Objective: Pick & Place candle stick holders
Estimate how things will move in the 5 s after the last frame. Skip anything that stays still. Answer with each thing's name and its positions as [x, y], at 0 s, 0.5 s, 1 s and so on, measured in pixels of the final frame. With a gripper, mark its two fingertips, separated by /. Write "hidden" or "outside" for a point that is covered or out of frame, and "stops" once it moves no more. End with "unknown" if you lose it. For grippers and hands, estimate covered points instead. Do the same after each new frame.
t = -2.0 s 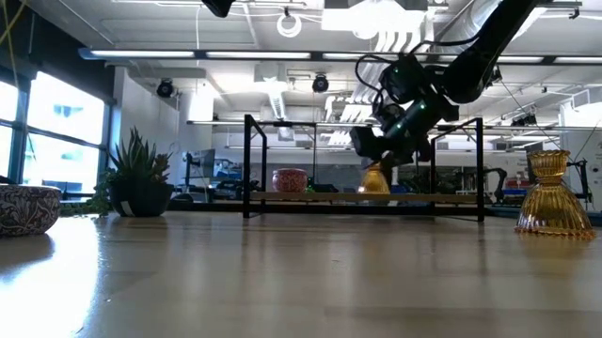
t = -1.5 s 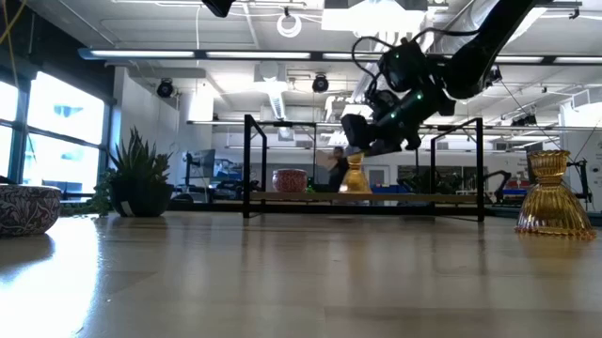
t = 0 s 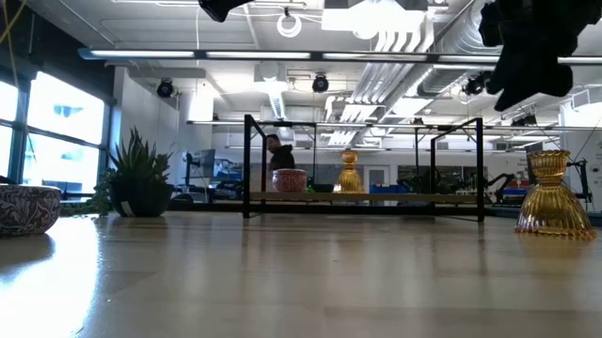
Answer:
amber glass candlestick holder: [552, 197] [552, 197] [552, 197] [552, 197] [552, 197] [552, 197] [552, 197] [552, 197] [552, 197] [552, 197] [533, 181]
robot's left gripper: outside outside outside outside outside [272, 19]/outside [272, 16]/outside [271, 16]/outside [271, 16]/outside [269, 12]/outside [265, 7]/outside
robot's right gripper: [488, 93]/[494, 109] [492, 83]/[494, 98] [493, 80]/[493, 103] [488, 79]/[496, 108] [548, 92]/[581, 108] [532, 120]/[561, 129] [535, 139]/[560, 145] [535, 141]/[561, 145] [534, 147]/[557, 150] [538, 165]/[558, 163] [541, 166]/[556, 165]

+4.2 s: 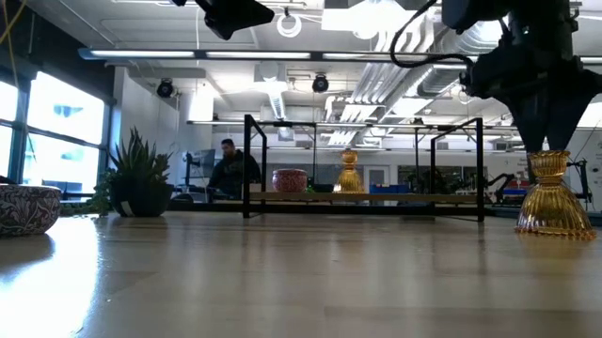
amber glass candlestick holder: [552, 197] [552, 197] [522, 172] [490, 145] [457, 117] [430, 91] [409, 122] [409, 147] [410, 154] [413, 167] [414, 172]
robot's left gripper: [271, 16]/outside [266, 6]/outside [265, 5]/outside [263, 1]/outside outside outside outside [264, 6]/outside [257, 12]/outside stops
robot's right gripper: [533, 154]/[554, 155] [538, 166]/[558, 165] [552, 173]/[565, 172] [516, 153]/[527, 154] [463, 92]/[472, 96] [425, 54]/[436, 61] [407, 102]/[417, 106] [407, 133]/[416, 134] [405, 138]/[415, 139] [408, 152]/[418, 151] [408, 155]/[421, 154]

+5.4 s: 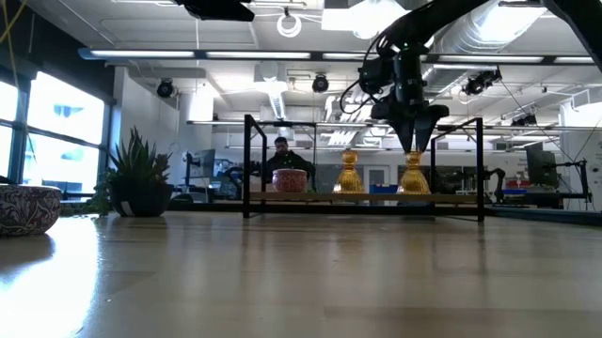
robot's left gripper: [255, 17]/outside [255, 17]/outside [250, 30]/[243, 16] [237, 44]/[225, 38] [203, 1]/outside [88, 34]/outside [51, 77]/outside [57, 152]/outside [48, 180]/outside [49, 205]/outside [49, 213]/outside
robot's right gripper: [410, 153]/[422, 153] [405, 117]/[418, 120] [400, 40]/[407, 51] [404, 16]/[408, 26] [402, 5]/[408, 14] [390, 15]/[394, 23] [383, 19]/[387, 27] outside/[390, 11] outside/[395, 1] stops

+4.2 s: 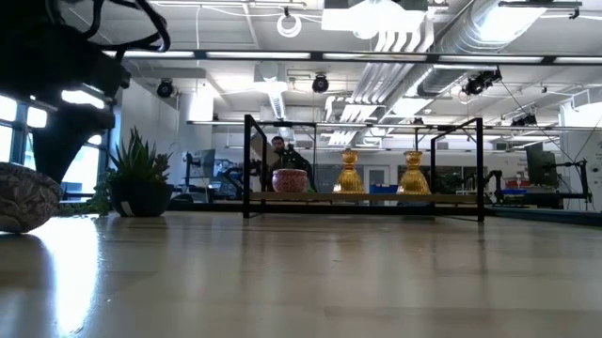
dark floral patterned bowl: [19, 197] [17, 203] [15, 208] [15, 210] [26, 205] [99, 117] [214, 31] [271, 40] [286, 88] [294, 123] [293, 142]
robot's left gripper: [45, 191]/outside [58, 206]/outside [40, 222]/outside [47, 228]/outside [44, 229]/outside [106, 162]/[36, 140] [250, 43]/[216, 13] [288, 41]/[284, 33] [282, 121]/[282, 114] [297, 138]/[296, 135] [297, 158]/[308, 154]
robot's right gripper: outside/[395, 1] outside/[396, 1] outside/[396, 1] outside/[396, 1] outside/[396, 1] outside outside outside outside outside outside

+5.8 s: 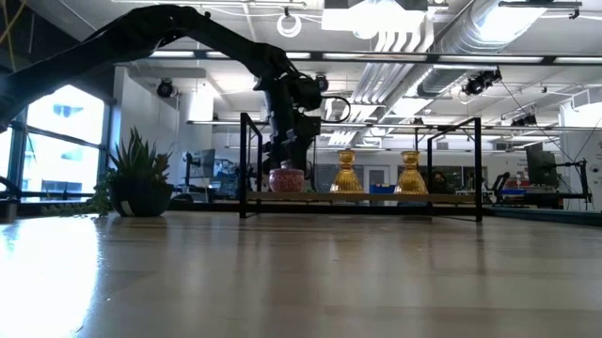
robot's left gripper: [290, 178]/[302, 175] [289, 182]/[296, 179] [282, 188]/[286, 185] [280, 193]/[282, 191] [281, 194]/[283, 191] [284, 191]/[287, 190] [284, 189]/[287, 188] [303, 169]/[307, 167] [309, 107]/[309, 97] [303, 15]/outside outside

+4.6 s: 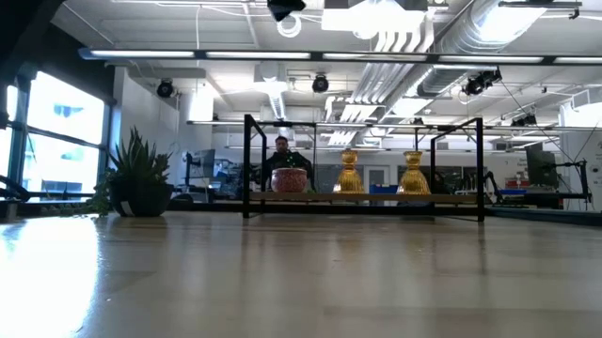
amber glass candlestick holder: hidden hidden hidden hidden hidden hidden hidden hidden hidden [570, 99] [455, 68]
robot's left gripper: [302, 9]/outside outside outside outside outside outside outside outside outside outside outside
robot's right gripper: outside outside outside outside outside outside outside outside outside [596, 49]/outside [445, 66]/[456, 68]

